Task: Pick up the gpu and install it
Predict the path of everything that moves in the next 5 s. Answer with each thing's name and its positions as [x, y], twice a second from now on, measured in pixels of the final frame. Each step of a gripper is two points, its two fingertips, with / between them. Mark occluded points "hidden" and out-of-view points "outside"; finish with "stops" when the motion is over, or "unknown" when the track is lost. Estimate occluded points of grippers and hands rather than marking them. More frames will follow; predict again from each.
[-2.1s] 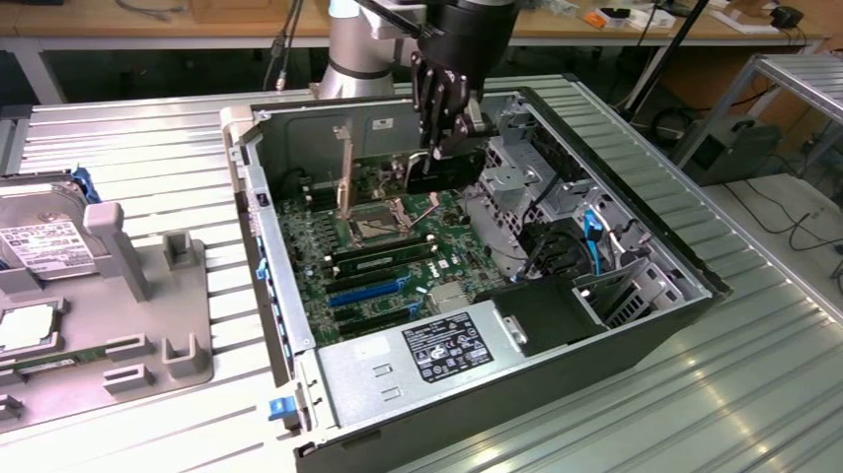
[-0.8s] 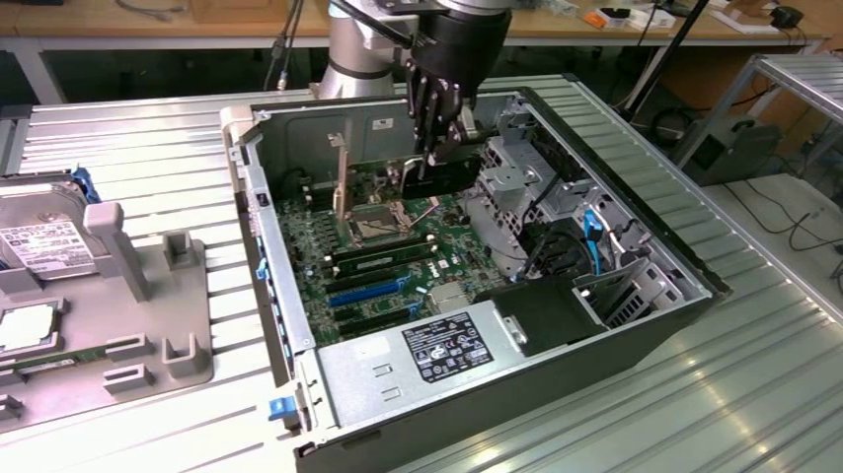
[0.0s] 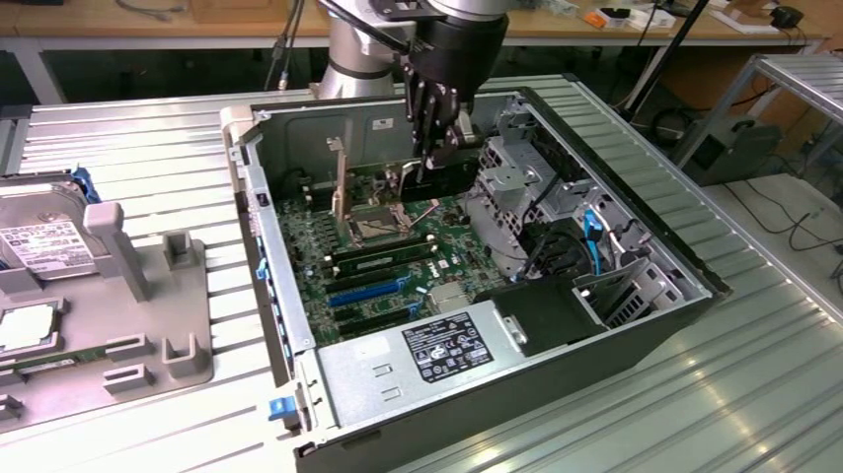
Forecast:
graphics card: [408, 185] [408, 187] [408, 187] [408, 189] [407, 192] [406, 193] [406, 195] [405, 197] [405, 198] stops
robot gripper: [429, 169]/[427, 162] [429, 171]/[427, 163] [428, 172]/[426, 164] [428, 174]/[425, 166] [427, 176]/[424, 168] [426, 178]/[424, 170] [426, 179]/[424, 171] [426, 181]/[423, 173] [426, 182]/[423, 174] stops

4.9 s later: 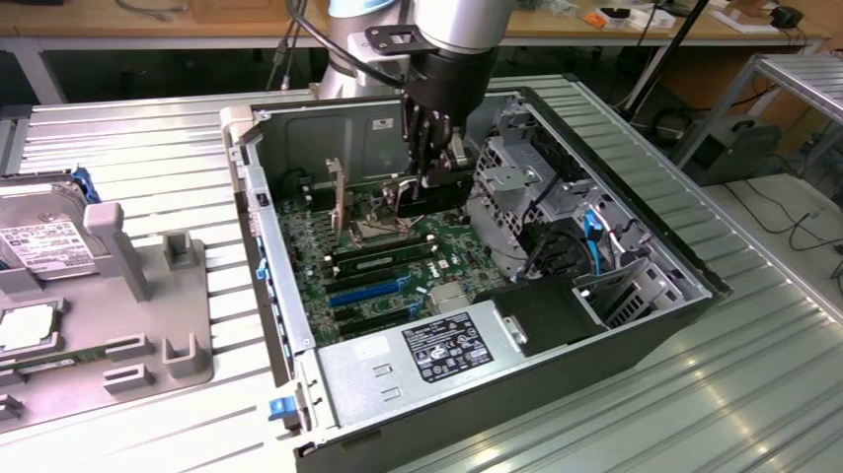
graphics card: [403, 202] [402, 206] [402, 209] [402, 210] [402, 210] [402, 210] [403, 214] [405, 217] [406, 222] [407, 226] [404, 231]
robot gripper: [424, 188]/[421, 180] [423, 191]/[420, 183] [421, 194]/[419, 187] [421, 195]/[419, 187] [421, 196]/[419, 188] [421, 196]/[419, 188] [423, 200]/[421, 192] [425, 204]/[422, 196] [426, 208]/[424, 201] [428, 213]/[425, 205] [425, 218]/[423, 210]

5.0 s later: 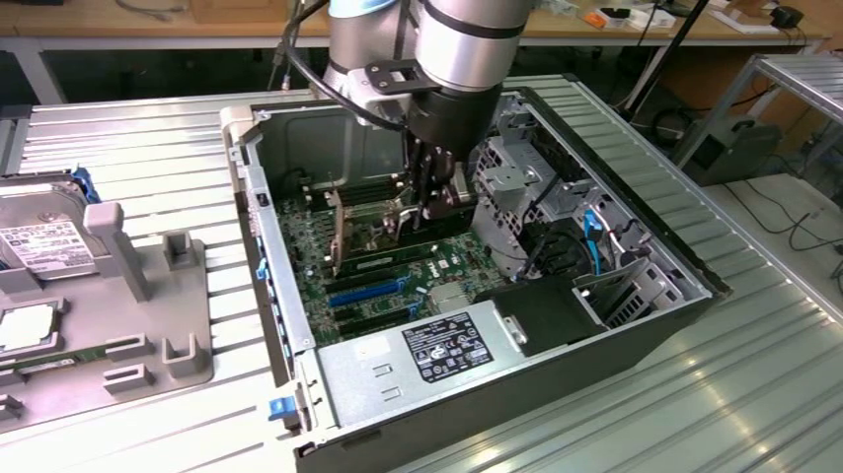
graphics card: [404, 231] [397, 239] [392, 246] [390, 252] [382, 256] [376, 260] [371, 262] [366, 264] stops
robot gripper: [425, 218]/[423, 210] [417, 227]/[414, 219] [412, 234]/[409, 226] [410, 242]/[407, 234] [401, 247]/[399, 239] [394, 251]/[392, 243] [389, 254]/[386, 246] [383, 257]/[380, 249] stops

